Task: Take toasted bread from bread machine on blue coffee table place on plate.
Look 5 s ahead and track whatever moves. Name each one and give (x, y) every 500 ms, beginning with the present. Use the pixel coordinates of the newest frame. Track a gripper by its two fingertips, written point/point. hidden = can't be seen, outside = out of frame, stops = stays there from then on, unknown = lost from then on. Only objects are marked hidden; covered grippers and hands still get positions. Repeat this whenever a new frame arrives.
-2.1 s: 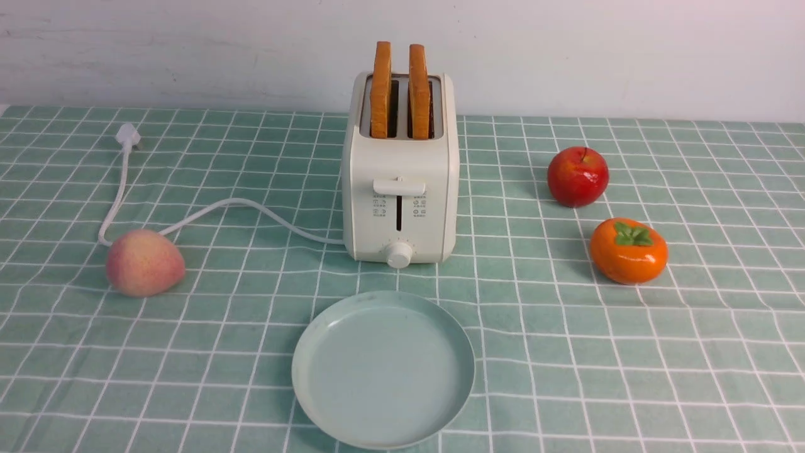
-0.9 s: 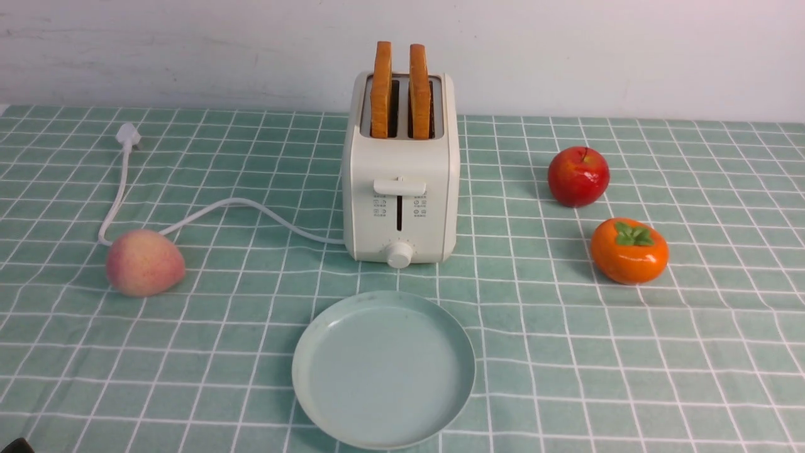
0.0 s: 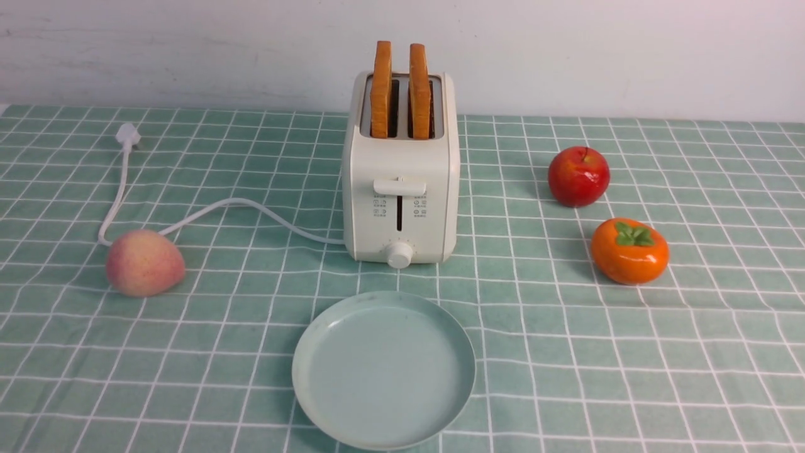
toast slice: (380, 103) (380, 103) (380, 103) (380, 103) (380, 103) (363, 109) hidden (339, 245) (383, 372) (362, 385) (362, 385)
robot's left gripper: outside outside (245, 190)/(245, 190) (378, 82)/(378, 82) (349, 67)/(391, 66) (354, 105)/(366, 103) outside (320, 306)/(332, 304) (343, 359)/(364, 355) (219, 345)/(251, 349) (134, 402)/(134, 402)
robot's right gripper: outside outside outside outside outside outside (804, 387)/outside (803, 390)/outside (801, 401)/outside (772, 287)/(793, 290) (511, 109)/(543, 101)

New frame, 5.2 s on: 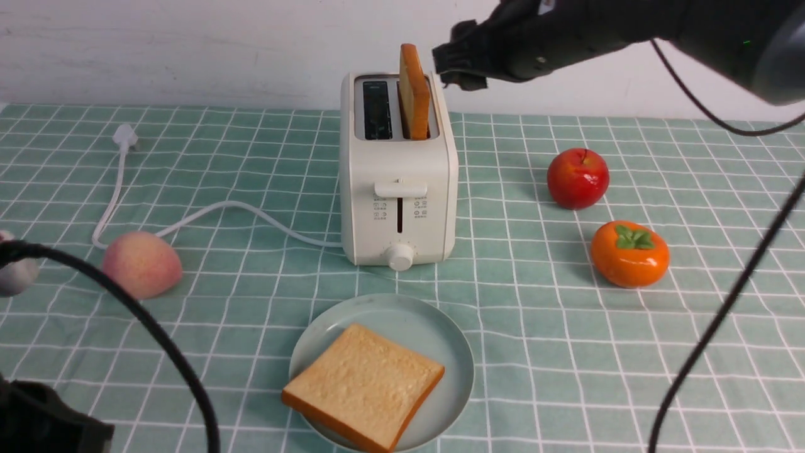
toast slice: (362, 385) (362, 385) (362, 385) (358, 390) (342, 398) stops
toast slice: (414, 104) (429, 137) (444, 170) (384, 304) (370, 337) (387, 348) stops
pale blue plate: (381, 372) (381, 372) (381, 372) (378, 374) (363, 378) stops
robot's left gripper: (95, 439)/(95, 439) outside (4, 385)/(4, 385) (47, 402)/(47, 402) (60, 421)/(60, 421) (62, 419)/(62, 419) (94, 364)/(94, 364) (109, 331)/(109, 331) (43, 412)/(43, 412) (31, 419)/(32, 419) outside
robot's right gripper: (444, 74)/(484, 65) (427, 91)/(435, 89) (518, 67)/(529, 64) (400, 283)/(407, 283) (380, 301)/(405, 303) (499, 136)/(534, 130) outside outside outside stops

